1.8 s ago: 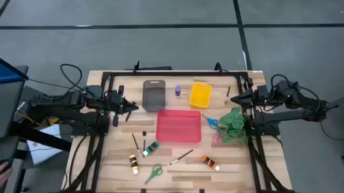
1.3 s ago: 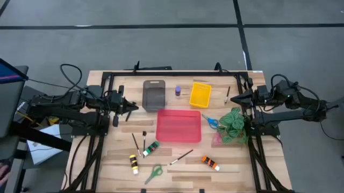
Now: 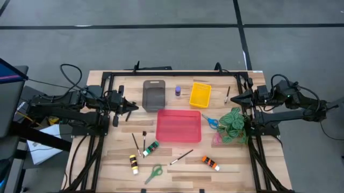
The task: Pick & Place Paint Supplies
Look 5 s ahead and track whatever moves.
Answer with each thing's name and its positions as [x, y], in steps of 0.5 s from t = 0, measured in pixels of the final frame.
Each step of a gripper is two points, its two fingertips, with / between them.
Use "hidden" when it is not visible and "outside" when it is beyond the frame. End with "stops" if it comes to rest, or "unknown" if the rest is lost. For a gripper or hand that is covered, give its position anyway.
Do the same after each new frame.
robot's left gripper: [139, 108]/[139, 108] [139, 108]/[139, 108] [140, 104]/[140, 104] [138, 98]/[138, 98] [143, 93]/[144, 96] [140, 77]/[144, 82] [137, 74]/[141, 79] [136, 81]/[140, 84] [135, 81]/[139, 84] stops
robot's right gripper: [230, 100]/[230, 100] [230, 100]/[230, 100] [231, 98]/[231, 98] [243, 88]/[243, 87] [239, 89]/[239, 86] [236, 65]/[243, 60] [230, 52]/[238, 48] [225, 77]/[231, 74] [220, 96]/[226, 95] [223, 99]/[228, 98] [225, 101]/[228, 101]

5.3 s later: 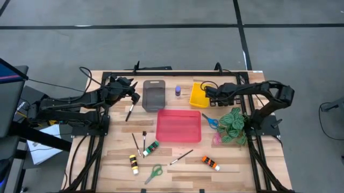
thin black paintbrush: hidden hidden hidden hidden [227, 90] [213, 91] [199, 92] [187, 101] [178, 115] [174, 122] [173, 118]
robot's right gripper: [224, 102]/[227, 102] [224, 103]/[228, 103] [226, 103]/[227, 103] [226, 102]/[226, 102] [225, 98]/[225, 98] [219, 94]/[219, 94] [202, 99]/[202, 99] [192, 113]/[192, 113] [187, 120]/[187, 120] [185, 124]/[185, 124] [185, 121]/[185, 121]

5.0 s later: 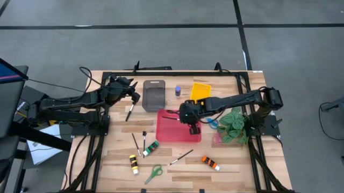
thin black paintbrush: [173, 118] [175, 121] [178, 124] [179, 127] [178, 124] [177, 122] [177, 120] stops
robot's left gripper: [134, 79]/[137, 82] [134, 79]/[137, 82] [134, 79]/[137, 82] [134, 79]/[137, 82] [134, 79]/[137, 82] [134, 79]/[137, 82] [134, 79]/[137, 82] [134, 78]/[138, 80] [133, 82]/[136, 84] [128, 91]/[131, 93] [130, 98]/[133, 100]
robot's right gripper: [185, 121]/[185, 121] [188, 121]/[188, 121] [188, 121]/[188, 119] [189, 121]/[188, 118] [191, 121]/[191, 118] [200, 102]/[201, 99] [210, 102]/[211, 99] [214, 101]/[215, 98] stops

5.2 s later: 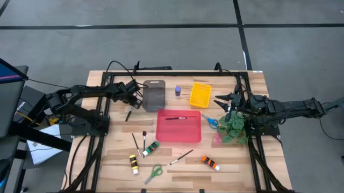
thick black paintbrush: [130, 112] [129, 114] [129, 115] [129, 116] [128, 116] [127, 116] [128, 115] [135, 116] [149, 117] [164, 118] [175, 120]
robot's left gripper: [131, 99]/[134, 101] [131, 102]/[134, 104] [132, 103]/[135, 105] [132, 104]/[137, 109] [130, 108]/[134, 112] [133, 108]/[134, 109] [133, 109]/[133, 109] [139, 113]/[139, 114] [155, 115]/[155, 115] [168, 114]/[168, 114] [183, 121]/[183, 121]

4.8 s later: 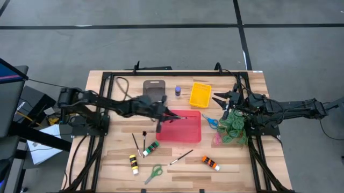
robot's left gripper: [179, 118]/[179, 119] [185, 123]/[185, 124] [183, 120]/[183, 120] [180, 123]/[180, 123] [179, 124]/[179, 124] [179, 123]/[179, 124] [180, 123]/[180, 123] [180, 123]/[180, 123] [180, 120]/[179, 123] stops

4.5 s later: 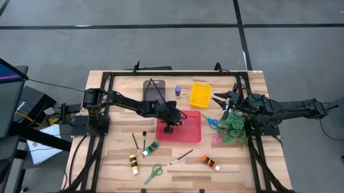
robot's left gripper: [180, 119]/[179, 122] [178, 118]/[178, 121] [161, 116]/[161, 119] [143, 124]/[144, 126] [141, 130]/[142, 132] [139, 131]/[141, 132] [141, 132]/[142, 132] [141, 130]/[142, 133] [143, 130]/[145, 133] [144, 132]/[146, 135] [143, 133]/[145, 136]

